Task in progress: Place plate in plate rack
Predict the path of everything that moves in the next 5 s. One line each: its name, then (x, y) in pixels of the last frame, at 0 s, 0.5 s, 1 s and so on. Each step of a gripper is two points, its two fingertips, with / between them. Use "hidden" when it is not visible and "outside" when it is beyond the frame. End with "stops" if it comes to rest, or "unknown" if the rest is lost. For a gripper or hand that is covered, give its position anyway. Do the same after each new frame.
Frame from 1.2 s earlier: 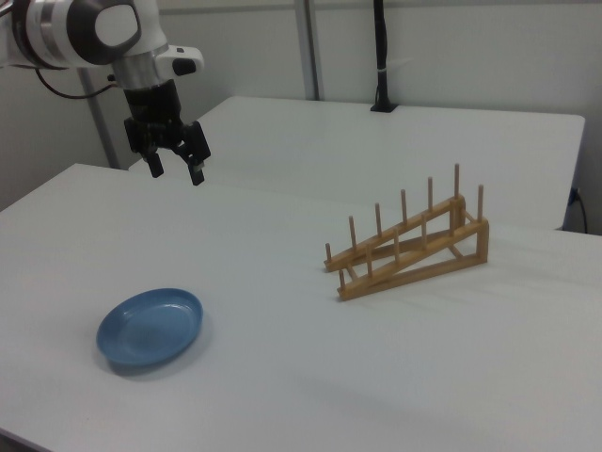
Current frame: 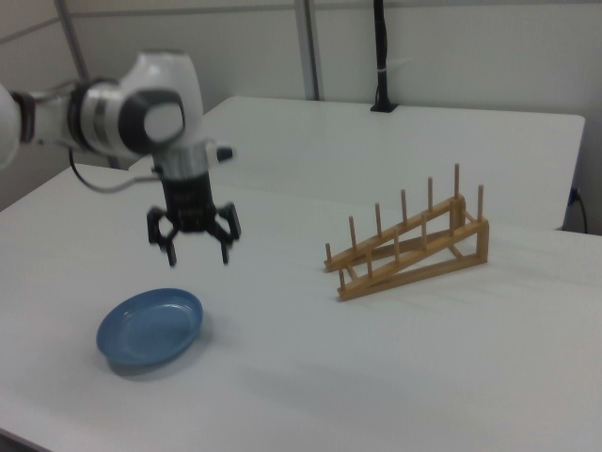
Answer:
blue plate: (150, 328) (150, 328) (150, 328) (154, 324) (189, 296) (264, 238) (339, 180) (370, 159) (389, 147) (394, 153) (398, 162)
gripper: (225, 261)/(176, 263) (231, 318)/(194, 321) (213, 325)/(196, 325) (203, 331)/(198, 331) (226, 288)/(223, 288) (312, 208)/(310, 208) (385, 160)/(383, 161) (414, 139)/(412, 139) (425, 143)/(422, 143) (432, 156)/(430, 156) (431, 165)/(429, 165)

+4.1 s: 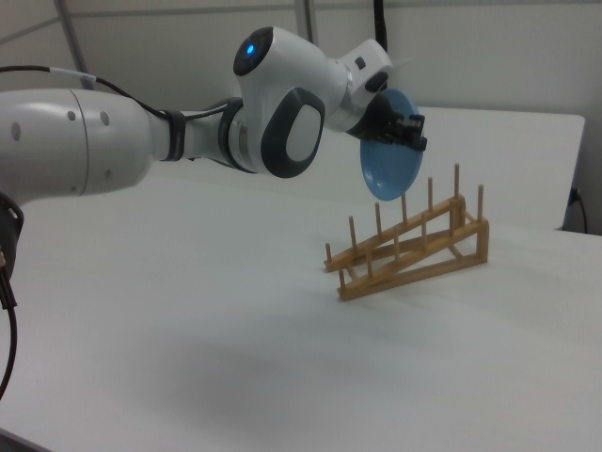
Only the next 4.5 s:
blue plate: (391, 145) (395, 154) (399, 164) (403, 173) (409, 186) (407, 198) (404, 207) stops
gripper: (424, 145)/(422, 145) (432, 159)/(431, 159) (430, 166)/(428, 166) (433, 170)/(431, 170) (435, 172)/(432, 172) (443, 167)/(415, 171) (426, 142)/(389, 144) (355, 145)/(323, 140) (251, 176)/(220, 170) (220, 178)/(186, 168)

